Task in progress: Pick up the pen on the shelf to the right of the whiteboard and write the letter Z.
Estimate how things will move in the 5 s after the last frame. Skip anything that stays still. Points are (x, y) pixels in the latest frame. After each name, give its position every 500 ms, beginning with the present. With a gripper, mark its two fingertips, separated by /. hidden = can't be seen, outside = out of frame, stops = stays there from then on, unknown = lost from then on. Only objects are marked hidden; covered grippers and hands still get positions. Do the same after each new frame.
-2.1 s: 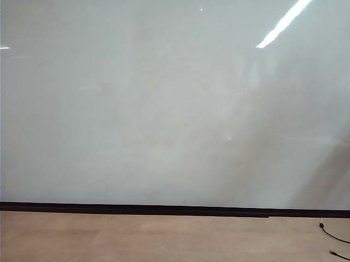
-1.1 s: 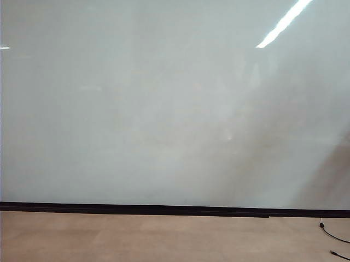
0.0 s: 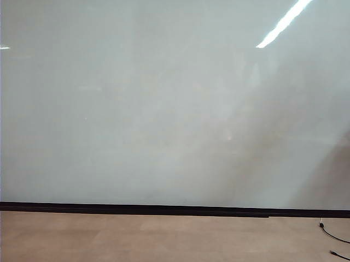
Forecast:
white marker pen: hidden hidden hidden hidden hidden hidden (250, 38) (183, 28) (171, 18) (174, 20) (175, 22)
robot's right gripper: outside outside outside outside (316, 22)/outside outside (254, 29)/(257, 30) (187, 24)/(190, 25) (171, 13)/(174, 14) (176, 16)/(179, 17) (182, 20)/(185, 21)

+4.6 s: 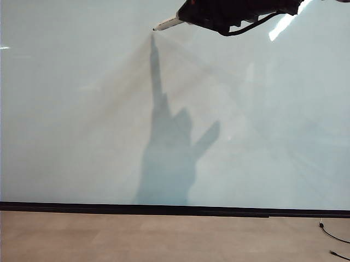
white marker pen: (174, 21) (175, 22) (177, 24) (180, 23) (190, 21) (204, 21) (213, 20) (193, 35) (173, 53) (170, 61) (175, 63)
robot's right gripper: (178, 17)/(181, 18) (182, 20)/(185, 21) (184, 21)/(186, 22) (187, 17)/(190, 18) (195, 16)/(198, 17) (214, 18)/(217, 18) (223, 14)/(226, 15) (195, 14)/(198, 14) (175, 59)/(178, 60) (173, 59)/(176, 59) (179, 58)/(182, 58)

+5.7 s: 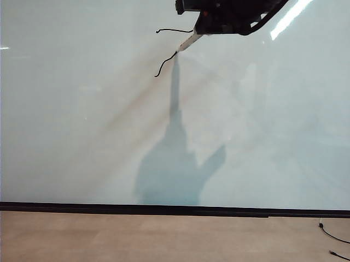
white marker pen: (193, 38) (204, 25) (210, 18) (182, 39) (173, 56) (174, 63) (177, 67) (180, 65) (194, 66) (209, 63) (228, 38)
robot's right gripper: (197, 31)/(200, 31) (208, 17)/(211, 17) (215, 9)/(218, 9) (183, 20)/(186, 20) (171, 56)/(174, 56) (176, 58)/(179, 58) (179, 62)/(182, 63) (183, 60)/(186, 61) (199, 62)/(202, 62) (221, 58)/(225, 58) (214, 9)/(217, 10)

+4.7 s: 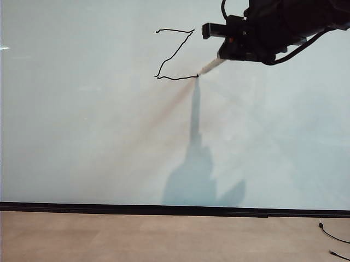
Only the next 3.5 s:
white marker pen: (216, 62) (238, 17) (297, 0) (331, 10) (325, 53) (349, 81) hidden hidden
robot's right gripper: (219, 55)/(222, 55) outside outside outside outside outside outside outside

